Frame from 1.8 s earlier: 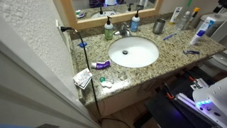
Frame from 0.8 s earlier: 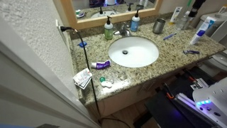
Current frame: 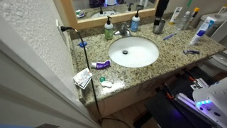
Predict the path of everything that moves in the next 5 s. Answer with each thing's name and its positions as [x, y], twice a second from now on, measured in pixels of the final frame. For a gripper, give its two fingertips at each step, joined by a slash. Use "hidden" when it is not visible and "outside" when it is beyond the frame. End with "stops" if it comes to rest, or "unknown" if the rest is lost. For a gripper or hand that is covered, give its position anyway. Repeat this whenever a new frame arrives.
small blue floss container: [83, 44] [83, 44] [83, 44] [83, 44] [83, 44] [83, 44] [83, 44] [83, 44] [83, 43] [84, 40] [84, 37]
gripper: [159, 16]/[156, 24] [129, 35]/[125, 43] [111, 30]/[104, 37] [104, 39]/[97, 45] [91, 36]/[81, 42] [93, 37]/[83, 42] [90, 38]/[81, 42] [89, 40]/[80, 43] [86, 43]/[78, 47] [85, 42]/[78, 46] [84, 40]/[79, 42]

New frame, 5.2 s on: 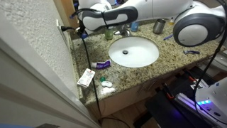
gripper: [86, 34]/[81, 37] [99, 11]/[92, 14] outside outside outside outside outside outside outside outside outside

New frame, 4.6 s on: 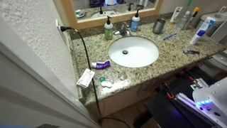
small blue floss container: hidden hidden hidden [220, 32] [220, 31] [216, 31] [208, 30] [217, 32] [219, 32] [221, 33] hidden
white and blue toothpaste tube: [204, 27] [204, 27] [204, 27] [204, 27] [204, 27] [203, 27] [200, 26] [187, 32] [182, 33] stops
gripper: outside outside outside [226, 35]/[222, 32] [225, 35]/[223, 32] [218, 36]/[218, 33] [207, 32]/[209, 30] [218, 34]/[219, 31] [220, 35]/[221, 32] outside outside

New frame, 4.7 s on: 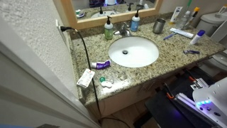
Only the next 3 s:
small blue floss container: hidden hidden [217, 35] [217, 39] [218, 42] [218, 43] [219, 44]
gripper: outside outside [216, 35]/[222, 35] [216, 39]/[222, 39] [217, 44]/[223, 45] [217, 43]/[223, 44] [219, 44]/[224, 45]

